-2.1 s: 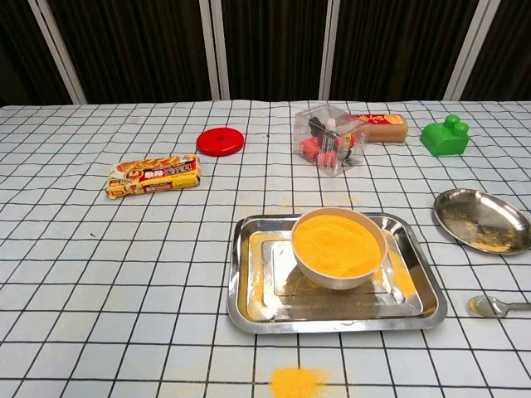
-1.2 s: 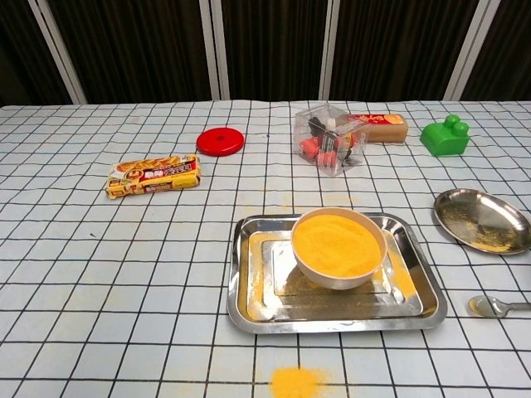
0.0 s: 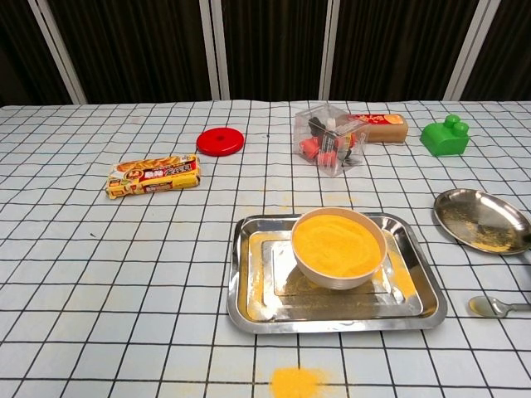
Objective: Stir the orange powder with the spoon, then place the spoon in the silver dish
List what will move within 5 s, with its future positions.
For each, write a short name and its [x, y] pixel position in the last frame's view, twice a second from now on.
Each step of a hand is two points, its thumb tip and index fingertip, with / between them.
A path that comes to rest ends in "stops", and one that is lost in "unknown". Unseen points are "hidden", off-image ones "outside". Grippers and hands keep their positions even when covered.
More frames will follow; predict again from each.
clear plastic spoon: [508, 307] [508, 308] [512, 309] [508, 277] [463, 237] [397, 229] [379, 229] [370, 237] [368, 240] stops
silver robot hand: outside outside outside outside [498, 241]/[496, 225] [432, 230]/[429, 215] [413, 230]/[410, 216] [404, 239]/[397, 220] [402, 237]/[386, 207] [407, 242]/[387, 213] [414, 253]/[394, 233]

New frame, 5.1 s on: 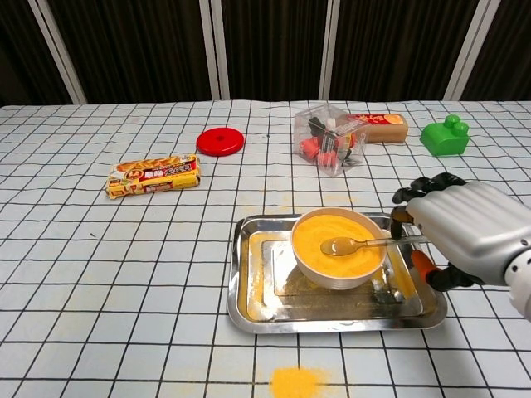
silver robot hand: [416, 255]/[396, 237] [412, 259]/[391, 239] [408, 256]/[394, 238] [407, 255]/[396, 242] [404, 255]/[394, 243] [401, 257]/[391, 245] [397, 256]/[388, 245] [402, 245]/[392, 235] [403, 251]/[393, 241] stops

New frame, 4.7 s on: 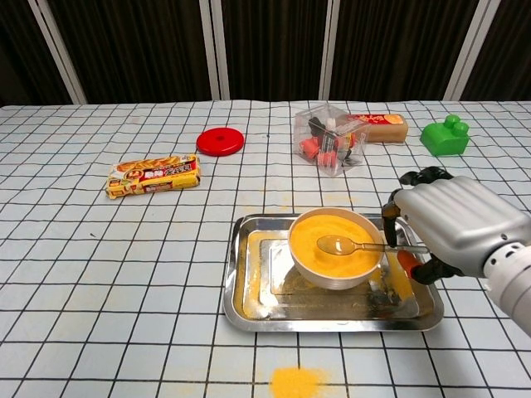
clear plastic spoon: [365, 247] [365, 252] [365, 254] [363, 246] [360, 228] [360, 218] [360, 212] [362, 205] [364, 204] [361, 213] [360, 211]
silver robot hand: [402, 255]/[392, 245] [402, 252]/[393, 243] [402, 250]/[394, 240] [401, 243]/[393, 234] [399, 227]/[391, 216] [398, 211]/[390, 200] [396, 202]/[387, 190] [395, 195]/[386, 185] [395, 196]/[386, 186] [391, 206]/[382, 196] [389, 201]/[380, 190]

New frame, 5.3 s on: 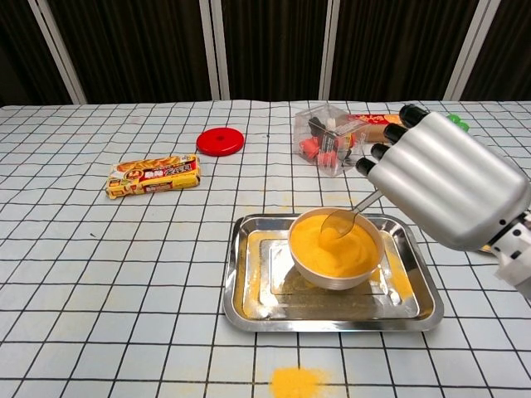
clear plastic spoon: [358, 210] [368, 207] [360, 222] [359, 222] [364, 223] [365, 231] [360, 226] [358, 216] [362, 219] [365, 230] [359, 223]
silver robot hand: [388, 198]/[379, 187] [394, 199]/[385, 189] [383, 217]/[374, 207] [379, 214]/[369, 204] [385, 212]/[376, 201] [387, 221]/[378, 211] [383, 216]/[374, 206] [380, 204]/[371, 194] [385, 207]/[376, 197] [390, 219]/[380, 209] [384, 211]/[374, 201]

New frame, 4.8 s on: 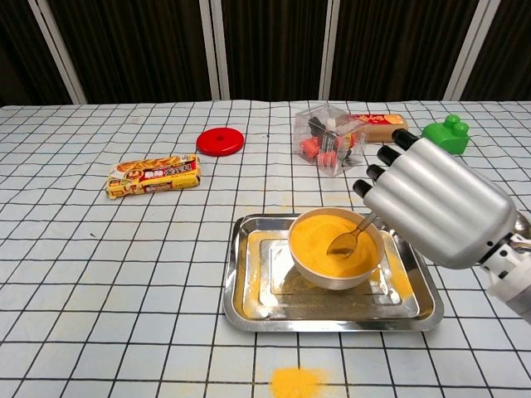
clear plastic spoon: [360, 229] [358, 214] [356, 207] [353, 219] [355, 229] [368, 232] [372, 227] [371, 219] [370, 210] [442, 154] [491, 202]
silver robot hand: [384, 218]/[375, 208] [383, 200]/[374, 190] [380, 192]/[371, 182] [378, 206]/[369, 196] [383, 218]/[374, 208] [400, 221]/[391, 211] [404, 210]/[395, 200] [402, 200]/[392, 190] [406, 189]/[397, 178] [485, 132]/[476, 121] [529, 186]/[522, 176]

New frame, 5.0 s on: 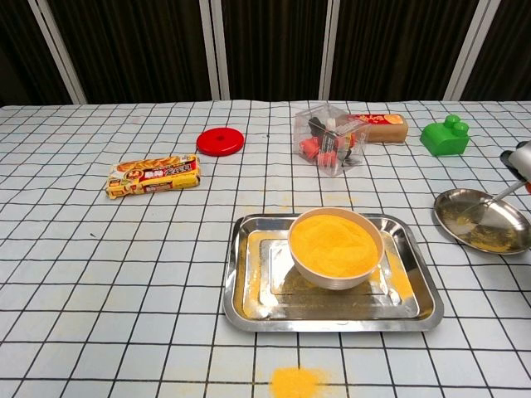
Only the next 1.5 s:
clear plastic spoon: [491, 202] [494, 209] [494, 221] [495, 224]
robot's right hand: [529, 172] outside outside outside

